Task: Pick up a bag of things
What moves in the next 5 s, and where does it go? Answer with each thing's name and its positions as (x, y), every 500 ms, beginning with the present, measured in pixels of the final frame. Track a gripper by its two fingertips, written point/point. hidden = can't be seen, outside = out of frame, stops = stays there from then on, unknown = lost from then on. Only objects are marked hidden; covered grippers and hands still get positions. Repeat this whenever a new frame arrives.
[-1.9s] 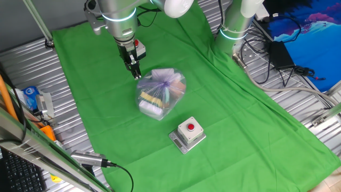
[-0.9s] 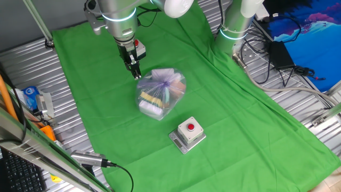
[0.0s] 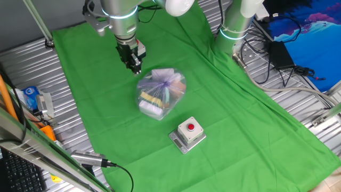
gripper: (137, 76)/(128, 66) (133, 72)/(132, 71) (132, 72)/(132, 72) (133, 72)/(133, 72) (145, 72)/(145, 72) (157, 78)/(157, 78) (163, 83)/(160, 81) (167, 84)/(159, 80) stops

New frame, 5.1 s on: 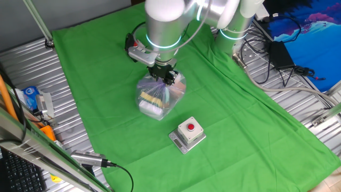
gripper: (167, 85)/(159, 81) (172, 84)/(164, 80) (175, 86)/(167, 81) (174, 87)/(166, 83) (172, 87)/(165, 82) (171, 87)/(163, 83) (170, 87)/(163, 83) (167, 86)/(165, 84) (165, 85)/(164, 84) (163, 80)/(162, 80) (163, 75)/(162, 74)

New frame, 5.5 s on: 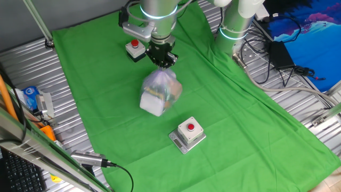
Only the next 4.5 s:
translucent purple plastic bag of items: (160, 92) (157, 88) (158, 85) (156, 82) (157, 83) (156, 83) (157, 84) (157, 84) (159, 76) (162, 67)
gripper: (163, 69)/(162, 69) (164, 65)/(163, 64) (163, 62)/(162, 61) (162, 59)/(161, 59) (162, 59)/(161, 59) (162, 59)/(161, 59) (162, 59)/(161, 59) (162, 59)/(161, 59) (165, 52)/(164, 52) (169, 40)/(168, 40)

